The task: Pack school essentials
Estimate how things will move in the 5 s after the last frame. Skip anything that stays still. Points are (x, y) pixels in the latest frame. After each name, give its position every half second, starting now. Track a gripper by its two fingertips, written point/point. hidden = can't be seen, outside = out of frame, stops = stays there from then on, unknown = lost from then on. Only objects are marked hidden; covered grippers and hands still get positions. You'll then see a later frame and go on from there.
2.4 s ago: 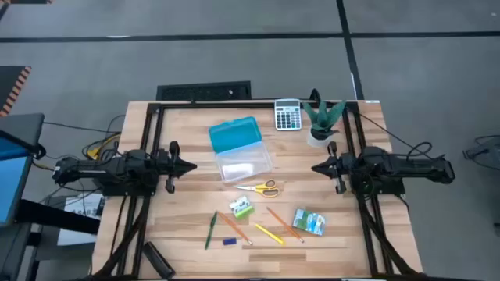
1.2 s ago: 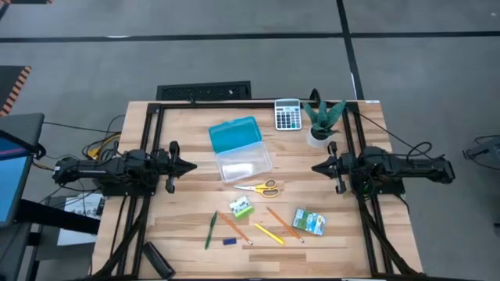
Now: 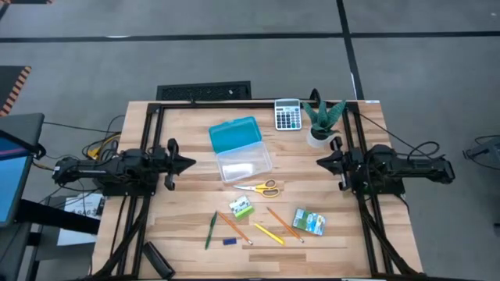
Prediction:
yellow-handled scissors: (261, 188) (261, 188) (261, 188) (261, 188) (261, 188) (261, 188) (261, 188) (261, 188) (264, 187) (268, 187) (257, 174)
robot's left gripper: (196, 162)/(196, 162) (193, 149)/(193, 149) (185, 146)/(184, 147) (184, 144)/(181, 155) (189, 136)/(189, 150) (196, 139)/(196, 153) (196, 139)/(196, 153) (195, 137)/(196, 151) stops
robot's right gripper: (317, 163)/(316, 161) (317, 163)/(316, 161) (322, 156)/(320, 148) (327, 141)/(329, 127) (301, 158)/(305, 147) (281, 180)/(281, 167) (270, 193)/(270, 180) (271, 194)/(271, 182) (274, 189)/(274, 188) (276, 192)/(276, 191) (264, 169)/(264, 168)

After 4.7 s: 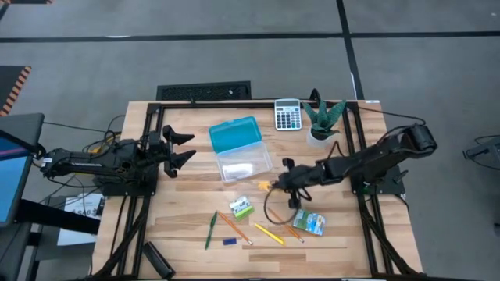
yellow-handled scissors: (268, 187) (250, 165) stops
orange pencil: (285, 224) (285, 224) (285, 224) (285, 224) (285, 224) (285, 224) (285, 224) (287, 222) (295, 215) stops
blue and green crayon box: (309, 222) (309, 222) (309, 222) (309, 222) (309, 222) (309, 222) (309, 222) hidden (320, 219) (322, 219) (328, 216)
robot's right gripper: (272, 187)/(272, 186) (258, 164)/(258, 163) (256, 167)/(256, 165) (256, 161)/(256, 153) (298, 197)/(298, 189) (329, 225)/(334, 214) (284, 219)/(286, 207) (284, 238)/(287, 227) (288, 226)/(291, 215) (288, 215)/(292, 205) (292, 211)/(292, 210)

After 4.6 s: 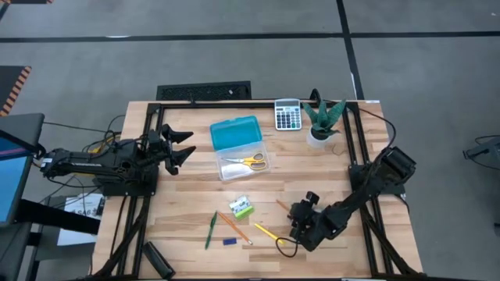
orange pencil: (295, 215) (296, 215) (296, 215) (296, 215) (296, 215) (296, 212) (293, 204) (282, 189) (255, 161) (244, 153) (241, 152)
blue and green crayon box: (323, 219) (330, 216) (337, 213) stops
robot's right gripper: (288, 215)/(292, 206) (291, 211)/(292, 210) (287, 202)/(287, 202) (293, 208)/(294, 203) (297, 217)/(299, 207) (294, 211)/(295, 206) (292, 208)/(292, 208) (281, 189)/(281, 188) (251, 161)/(251, 161) (242, 156)/(242, 155) (239, 153)/(239, 148)

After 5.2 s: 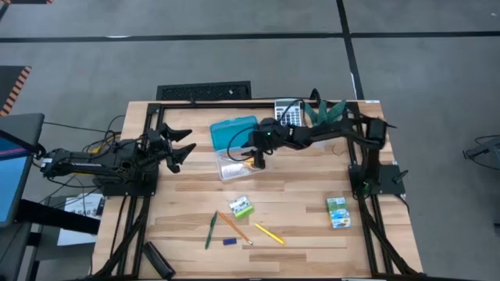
yellow pen: (270, 233) (270, 233) (270, 233) (270, 233) (268, 230) (261, 211) (251, 184) (242, 159) (243, 157) stops
robot's right gripper: (241, 157)/(241, 150) (262, 211)/(263, 202) (260, 231)/(262, 222) (265, 235)/(269, 226) (268, 229)/(269, 227) (261, 216)/(262, 214) (247, 186)/(247, 183) (242, 159)/(242, 157) (240, 157)/(240, 155) (240, 154)/(241, 147) (237, 190)/(236, 181)

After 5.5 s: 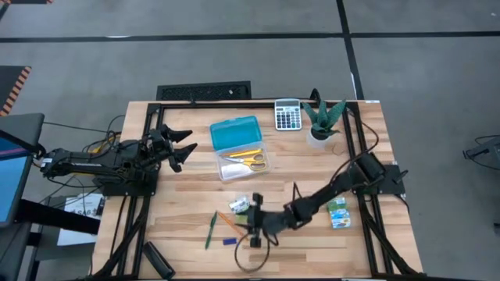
orange pencil: (235, 228) (235, 228) (235, 228) (235, 227) (234, 226) (236, 223) (232, 200) (239, 183) (245, 167) (247, 160) (247, 160)
robot's right gripper: (234, 223)/(235, 214) (228, 233)/(230, 225) (233, 231)/(235, 224) (237, 230)/(239, 225) (239, 227)/(239, 227) (235, 222)/(235, 221) (231, 202)/(231, 200) (246, 168)/(246, 167) (245, 155)/(245, 154) (245, 163)/(244, 162) (242, 160)/(242, 155)

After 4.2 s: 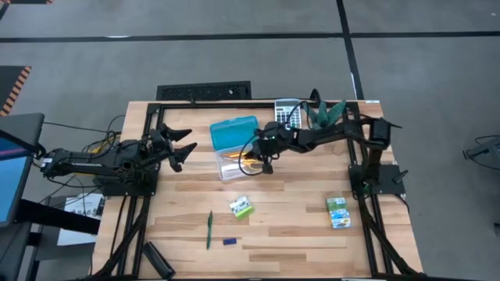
green pen: (209, 229) (209, 229) (209, 229) (209, 229) (209, 229) (209, 229) (216, 231) (226, 233) stops
small green and white box: (241, 207) (241, 207) (241, 207) (241, 207) (241, 207) (241, 207) (243, 206) (245, 202) (245, 195) stops
robot's left gripper: (192, 130)/(197, 143) (191, 129)/(196, 141) (191, 129)/(197, 141) (203, 171)/(203, 180) (199, 205)/(199, 205) (199, 222)/(199, 222) (218, 229)/(218, 229) (246, 213)/(246, 213) (235, 192)/(235, 192) (220, 186)/(220, 186) (216, 189)/(216, 189)
robot's right gripper: (245, 159)/(245, 157) (244, 162)/(244, 160) (240, 162)/(239, 153) (250, 198)/(247, 189) (256, 212)/(253, 204) (257, 213)/(254, 205) (258, 213)/(255, 205) (258, 216)/(255, 209) (246, 231)/(242, 222) (232, 237)/(226, 226) (230, 232)/(226, 223)

